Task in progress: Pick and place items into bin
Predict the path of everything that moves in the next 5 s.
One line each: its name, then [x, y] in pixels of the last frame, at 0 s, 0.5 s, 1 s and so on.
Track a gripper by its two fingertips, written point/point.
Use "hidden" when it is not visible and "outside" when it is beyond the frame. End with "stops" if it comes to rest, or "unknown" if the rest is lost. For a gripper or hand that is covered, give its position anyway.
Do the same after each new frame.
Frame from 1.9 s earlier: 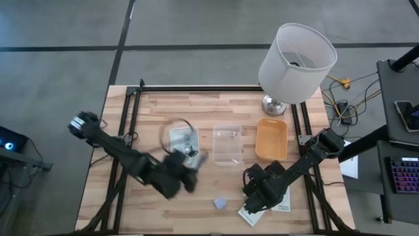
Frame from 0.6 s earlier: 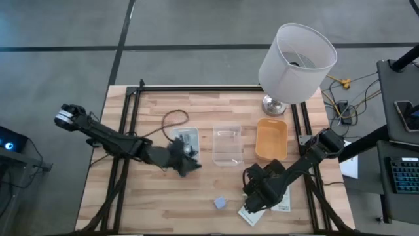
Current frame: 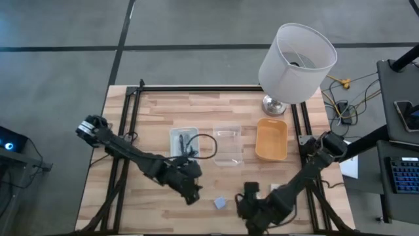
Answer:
lavender cube: [220, 203] hidden hidden hidden hidden hidden hidden hidden [229, 141] stops
robot's left gripper: [199, 177]/[202, 187] [179, 170]/[182, 178] [170, 165]/[173, 173] [169, 163]/[172, 171] stops
robot's right gripper: [241, 212]/[240, 200] [228, 210]/[222, 198] [219, 208]/[214, 195] [221, 210]/[216, 197] [222, 206]/[219, 198] [224, 192]/[223, 183] [227, 142]/[233, 137] [224, 138]/[234, 131] [248, 185]/[260, 178] [241, 190]/[254, 188] [239, 193]/[251, 191]

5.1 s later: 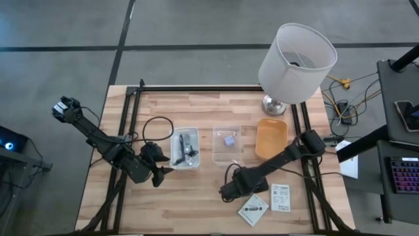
lavender cube: [229, 141] [229, 141] hidden hidden [230, 136] [230, 136] [230, 136] [231, 135] [231, 135] [231, 134] [232, 131]
white box with product picture: [253, 210] [253, 210] [253, 210] [253, 210] [253, 210] [253, 210] [253, 210] [252, 207] [250, 205] [247, 202] [244, 199]
robot's left gripper: [170, 161]/[173, 169] [170, 161]/[173, 169] [170, 160]/[173, 169] [170, 159]/[174, 168] [170, 160]/[174, 168] [180, 172]/[181, 181] [215, 189]/[215, 189] [236, 192]/[236, 192] [234, 190]/[234, 190] stops
robot's right gripper: [240, 194]/[251, 191] [243, 194]/[248, 192] [231, 172]/[237, 171] [225, 142]/[233, 139] [241, 178]/[245, 166] [260, 207]/[269, 199] [274, 223]/[276, 222] [277, 230]/[277, 229] [266, 223]/[266, 223] [253, 210]/[255, 209] [250, 211]/[252, 210]

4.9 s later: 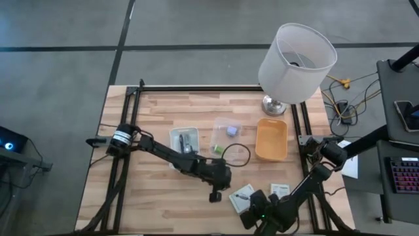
white box with product picture: [244, 199] [244, 199] [244, 199] [244, 199] [244, 199] [245, 200] [245, 200] hidden [251, 205] [247, 202] [240, 199]
robot's left gripper: [230, 186]/[230, 186] [232, 189]/[232, 189] [224, 199]/[224, 199] [213, 194]/[213, 194] [212, 193]/[212, 193] [213, 193]/[213, 193] [215, 194]/[215, 194] [219, 197]/[219, 197] [236, 194]/[236, 194] [237, 196]/[237, 196] [236, 197]/[236, 197]
robot's right gripper: [250, 210]/[252, 208] [257, 203]/[259, 202] [252, 186]/[254, 186] [237, 182]/[239, 181] [234, 192]/[235, 190] [239, 205]/[240, 203] [232, 192]/[233, 191] [237, 204]/[238, 203] [263, 219]/[266, 218] [260, 210]/[263, 209] [248, 202]/[251, 200]

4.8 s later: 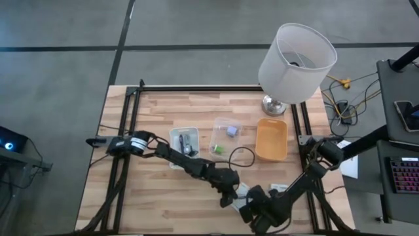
white box with product picture: [242, 198] [238, 201] [234, 204] [233, 204] [232, 204] [229, 206] [226, 207] [225, 206] [227, 204] [229, 202] [237, 196]
robot's left gripper: [238, 196]/[238, 196] [235, 198]/[235, 198] [229, 203]/[229, 203] [223, 207]/[223, 207] [224, 205]/[224, 205] [222, 205]/[222, 205] [221, 207]/[221, 207] [221, 206]/[221, 206] [224, 203]/[224, 203] [223, 204]/[223, 204] [225, 197]/[225, 197]
robot's right gripper: [252, 204]/[254, 202] [246, 200]/[249, 199] [244, 201]/[252, 199] [240, 201]/[249, 198] [237, 196]/[246, 194] [233, 201]/[241, 199] [228, 198]/[236, 196] [226, 197]/[233, 194] [223, 201]/[230, 198] [228, 198]/[233, 196] [232, 198]/[233, 197]

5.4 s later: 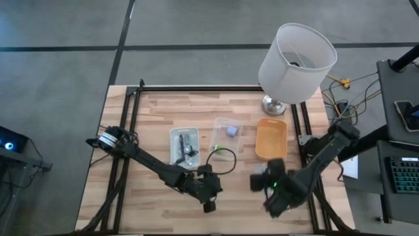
white box with product picture: [262, 177] [266, 156] [268, 140] [267, 141] stops
white box with printed text: hidden hidden [280, 198] [280, 198] [280, 198] [280, 198] [280, 198] [280, 198] [242, 204] [216, 208] [215, 208]
robot's left gripper: [223, 189]/[223, 189] [221, 188]/[221, 188] [221, 187]/[221, 187] [219, 187]/[219, 187] [218, 187]/[218, 187] [219, 188]/[219, 188] [226, 190]/[226, 190] [226, 189]/[226, 189] [226, 189]/[226, 189] [203, 196]/[203, 196] [207, 198]/[207, 199]
robot's right gripper: [262, 175]/[263, 175] [280, 139]/[281, 140] [265, 136]/[266, 136] [265, 138]/[267, 138] [268, 137]/[275, 137] [279, 175]/[284, 172] [299, 197]/[299, 197] [294, 198]/[294, 198] [265, 196]/[265, 196] [260, 199]/[263, 197] [246, 201]/[252, 195]

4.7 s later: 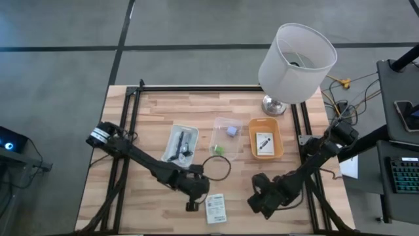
robot's left gripper: [206, 193]/[206, 193] [205, 203]/[206, 207] [203, 216]/[207, 219] [206, 211]/[210, 212] [213, 210]/[217, 211] [213, 210]/[217, 211] [209, 214]/[214, 216] [206, 216]/[210, 219] [205, 216]/[209, 218] [203, 217]/[208, 220] [206, 206]/[209, 211]
robot's right gripper: [256, 198]/[261, 194] [244, 202]/[250, 195] [234, 203]/[242, 199] [231, 204]/[239, 200] [230, 202]/[238, 199] [231, 202]/[238, 199] [228, 204]/[235, 201] [220, 205]/[227, 202] [213, 211]/[219, 206] [210, 211]/[211, 210] [232, 187]/[232, 187]

